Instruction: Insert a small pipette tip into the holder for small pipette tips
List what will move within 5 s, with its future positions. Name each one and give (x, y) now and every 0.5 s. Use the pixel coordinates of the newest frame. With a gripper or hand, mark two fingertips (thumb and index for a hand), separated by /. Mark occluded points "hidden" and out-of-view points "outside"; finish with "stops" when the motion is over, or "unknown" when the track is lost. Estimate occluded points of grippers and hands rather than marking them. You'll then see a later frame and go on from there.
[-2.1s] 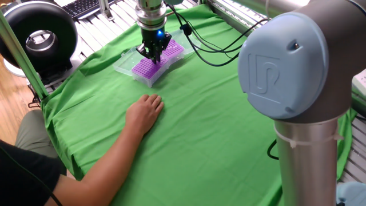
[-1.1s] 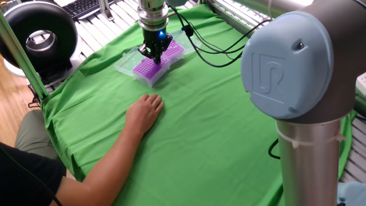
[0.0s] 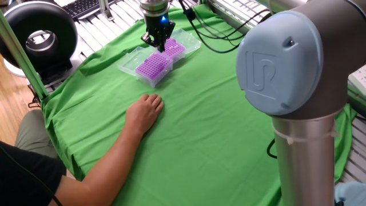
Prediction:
gripper: (162, 51)/(162, 51) (165, 45)/(165, 45) (165, 44)/(165, 43) (165, 43)/(165, 43) (165, 44)/(165, 44) (166, 45)/(166, 45) (166, 46)/(166, 45) (166, 46)/(166, 46) (167, 46)/(167, 46) (167, 48)/(169, 46) (169, 50)/(172, 47)

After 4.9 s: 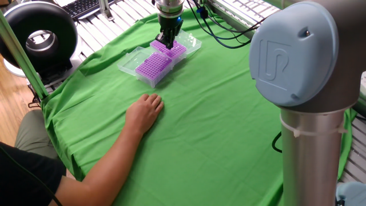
small clear pipette tip: (170, 50) (169, 54) (169, 58) (169, 61) stops
gripper: (168, 49)/(171, 47) (170, 51)/(173, 48) (168, 55)/(171, 53) (166, 60)/(170, 57) stops

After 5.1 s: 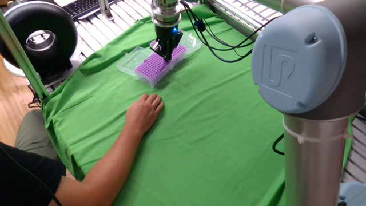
small clear pipette tip: (168, 63) (168, 63) (168, 63) (168, 63) (168, 63) (169, 59) (170, 54) (169, 51) (168, 49) stops
human hand: (137, 102)/(146, 94) (137, 102)/(146, 94) (137, 102)/(146, 94) (137, 102)/(146, 94) (137, 102)/(146, 94) (137, 102)/(146, 94) (137, 102)/(146, 94) (137, 102)/(146, 94) (137, 102)/(146, 94) (137, 102)/(146, 94) (137, 92)/(146, 82)
gripper: (165, 61)/(169, 59) (165, 61)/(169, 59) (165, 61)/(168, 59) (165, 61)/(167, 60) (167, 60)/(167, 59) (169, 57)/(169, 57) (170, 51)/(170, 51) (169, 47)/(169, 47) (167, 46)/(168, 46) stops

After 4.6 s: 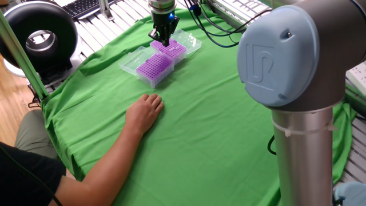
clear pipette tip box with purple rack: (148, 66) (148, 66) (139, 78) (129, 89) (129, 91) (133, 88) (138, 86) stops
small clear pipette tip: (166, 48) (166, 49) (167, 50) (168, 50) (172, 54) (177, 60) (183, 65) hidden hidden hidden hidden
human hand: (137, 102)/(146, 94) (137, 89)/(147, 79) (121, 87)/(129, 79) (114, 103)/(127, 93) (118, 108)/(134, 97) (121, 102)/(134, 93) (124, 96)/(134, 89) (138, 84)/(145, 79) (159, 70)/(164, 64) (180, 55)/(182, 50) (177, 60)/(181, 55)
gripper: (166, 46)/(166, 46) (166, 47)/(166, 47) (167, 47)/(167, 47) (167, 48)/(168, 48) (167, 49)/(167, 49) (168, 53)/(172, 49) (169, 54)/(174, 50) (170, 54)/(174, 50) (166, 58)/(171, 54) (152, 63)/(159, 61) (136, 68)/(143, 67)

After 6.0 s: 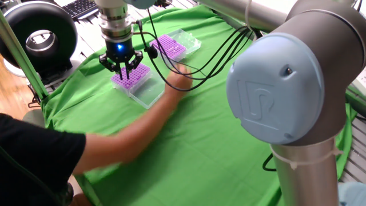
human hand: (173, 70)/(179, 65) (173, 60)/(178, 55) (174, 51)/(178, 46) (170, 65)/(175, 59) (164, 84)/(171, 78) (156, 92)/(165, 85) (152, 94)/(162, 88) (151, 94)/(161, 89) (146, 94)/(155, 87) (133, 92)/(138, 86) (127, 92)/(130, 86)
gripper: (122, 79)/(129, 78) (124, 82)/(130, 82) (124, 84)/(130, 83) (125, 85)/(130, 84) (125, 85)/(130, 84) (128, 84)/(128, 84) (129, 84)/(129, 84) (129, 81)/(129, 81) (128, 78)/(128, 78) stops

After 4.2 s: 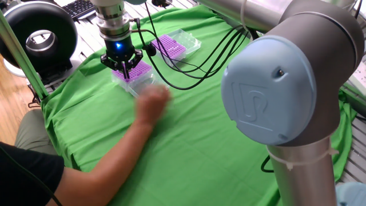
clear pipette tip box with purple rack: (140, 81) (140, 81) (140, 81) (133, 86) (115, 91) (113, 88) (131, 86) (137, 84) stops
human hand: (142, 93)/(150, 85) (127, 92)/(130, 86) (126, 92)/(130, 86) (115, 96)/(120, 90) (97, 103)/(103, 97) (97, 104)/(101, 97) (115, 98)/(119, 93) (122, 96)/(127, 91) stops
gripper: (128, 77)/(128, 77) (126, 76)/(127, 76) (127, 76)/(127, 76) (130, 72)/(131, 72) (141, 60)/(141, 60) (156, 50)/(156, 50) (164, 47)/(164, 46) stops

